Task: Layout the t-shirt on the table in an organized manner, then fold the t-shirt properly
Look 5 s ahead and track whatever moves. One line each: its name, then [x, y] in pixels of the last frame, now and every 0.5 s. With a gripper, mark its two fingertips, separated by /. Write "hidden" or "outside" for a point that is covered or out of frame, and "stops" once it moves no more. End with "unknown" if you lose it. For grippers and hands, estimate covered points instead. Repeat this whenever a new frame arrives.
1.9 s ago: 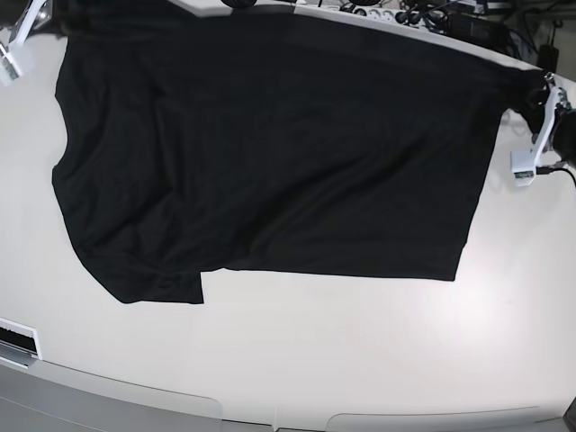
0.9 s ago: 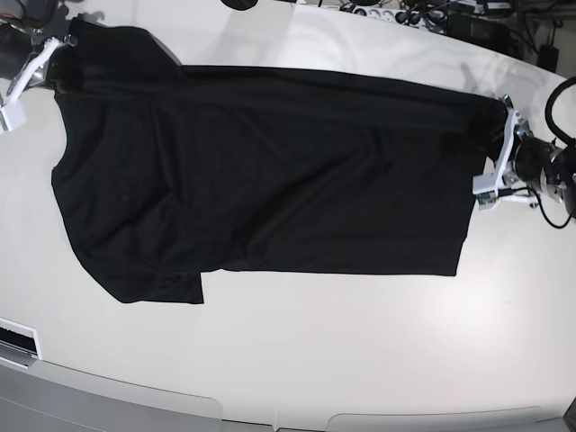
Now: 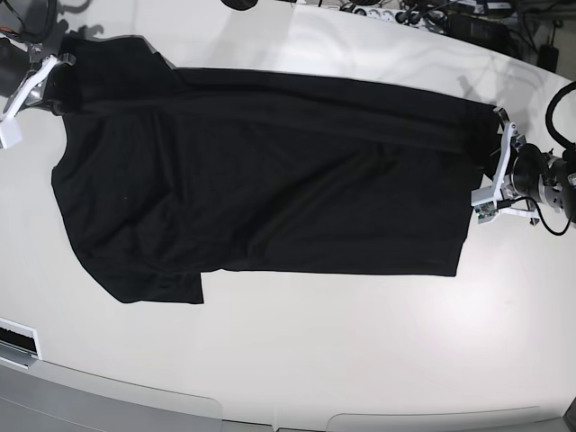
robot's left gripper: [485, 165]/[484, 163] [487, 176]/[486, 173] [489, 191]/[482, 174] [484, 190]/[477, 173] [475, 190]/[468, 172] stops
robot's right gripper: [79, 114]/[77, 115] [88, 130]/[86, 131] [64, 135]/[39, 143] [80, 94]/[54, 90] [66, 90]/[44, 82] [72, 87]/[68, 86] [56, 116]/[53, 116] [55, 115]/[54, 115] [73, 90]/[53, 91] [87, 98]/[71, 93] [83, 92]/[67, 85]

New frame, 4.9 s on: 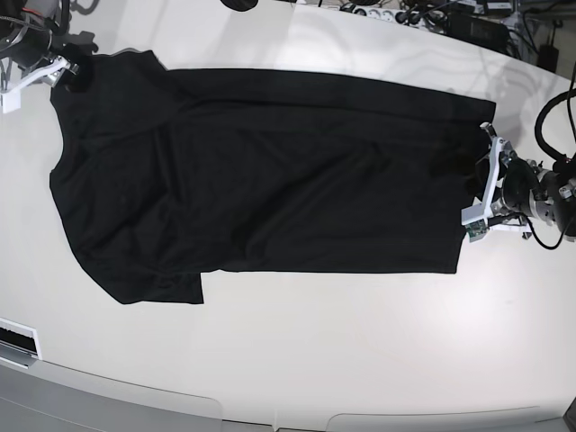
robot's right gripper: [87, 95]/[71, 89] [72, 88]/[56, 79] [76, 91]/[60, 82] [79, 93]/[63, 84] [84, 98]/[68, 88] [87, 102]/[84, 101] [85, 134]/[82, 134] [83, 120]/[80, 120] [88, 122]/[83, 122] stops

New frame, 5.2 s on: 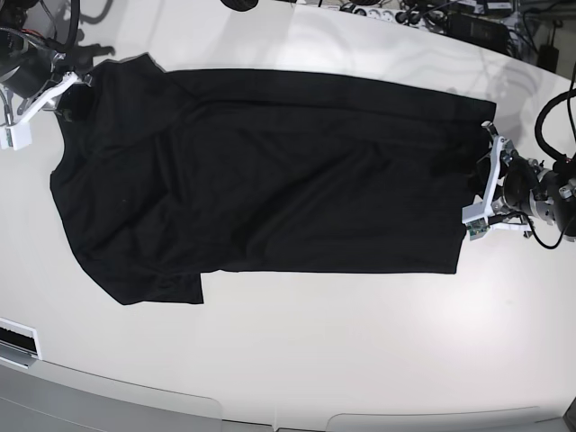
robot's right gripper: [89, 123]/[88, 123] [46, 101]/[23, 95] [91, 107]/[70, 100] [78, 106]/[64, 93] [96, 103]/[82, 92] [125, 58]/[112, 54] [153, 65]/[137, 62] [158, 77]/[142, 73] [161, 76]/[160, 75] [151, 119]/[149, 119] [166, 159]/[163, 160]

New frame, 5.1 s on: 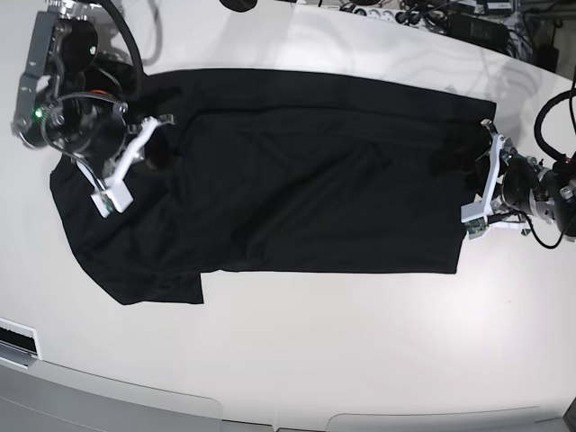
black t-shirt: [255, 175] [256, 177] [256, 177] [257, 179] [257, 180] [254, 179] [252, 178] [250, 177] [249, 176] [246, 173] [240, 143]
robot's left gripper: [475, 184]/[469, 166] [475, 184]/[469, 166] [475, 169]/[475, 168] [455, 135]/[455, 135] [437, 132]/[437, 132] [466, 146]/[466, 146] [477, 153]/[477, 153] [449, 159]/[449, 159] [437, 157]/[437, 156] [439, 138]/[439, 138] [469, 122]/[468, 122]
robot's right gripper: [170, 165]/[167, 166] [174, 200]/[146, 208] [97, 144]/[95, 144] [101, 103]/[100, 104] [120, 95]/[119, 96] [76, 89]/[75, 90] [83, 77]/[82, 77] [83, 92]/[82, 92] [112, 109]/[111, 110] [127, 75]/[126, 75] [124, 31]/[122, 32]

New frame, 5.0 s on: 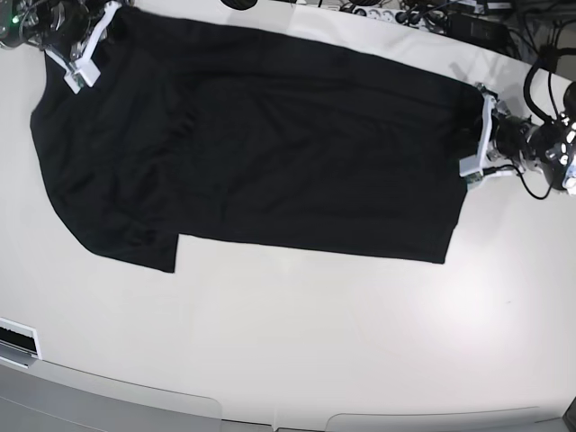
black t-shirt: [239, 141] [239, 139] [240, 140] [242, 136] [241, 109] [245, 105] stops
robot's left gripper: [467, 120]/[467, 120] [446, 133]/[446, 133] [443, 98]/[443, 97] [449, 77]/[449, 76] [460, 53]/[460, 53] [459, 40]/[459, 40] [459, 91]/[459, 91] [500, 211]/[500, 211] [485, 219]/[464, 221] [434, 207]/[427, 207] [431, 215]/[429, 215]
robot's right gripper: [122, 29]/[121, 30] [101, 56]/[100, 57] [112, 51]/[111, 51] [114, 30]/[113, 30] [101, 12]/[99, 12] [95, 33]/[94, 33] [102, 63]/[100, 63] [99, 93]/[98, 94] [99, 92]/[98, 93] [101, 106]/[100, 106] [81, 174]/[45, 187]

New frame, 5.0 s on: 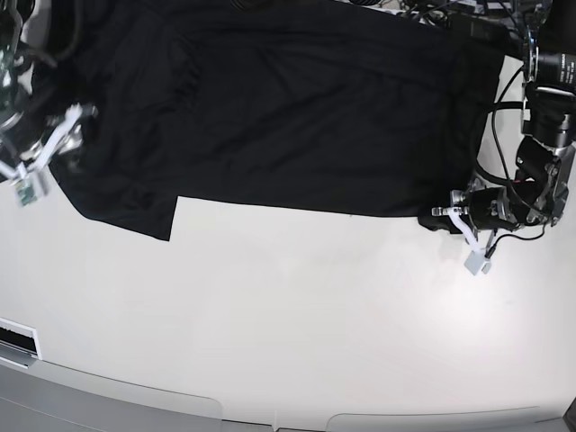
black t-shirt: [245, 104] [245, 104] [249, 106] [255, 137] [252, 174] [250, 163] [251, 149] [253, 137] [255, 131] [258, 125] [258, 124]
robot's left gripper: [431, 215]/[429, 215] [432, 215]/[429, 215] [432, 215]/[430, 215] [438, 255]/[436, 255] [437, 275]/[435, 275] [423, 253]/[422, 252] [447, 250]/[446, 250] [440, 214]/[438, 212] [460, 211]/[459, 210] [468, 171]/[466, 170] [470, 173]/[465, 169]
robot's right gripper: [81, 174]/[45, 187] [90, 225]/[63, 219] [117, 209]/[106, 206] [87, 265]/[86, 264] [92, 272]/[90, 271] [96, 224]/[94, 225] [78, 209]/[76, 210] [76, 190]/[74, 190] [77, 192]/[76, 192] [91, 169]/[90, 169] [99, 152]/[87, 157]

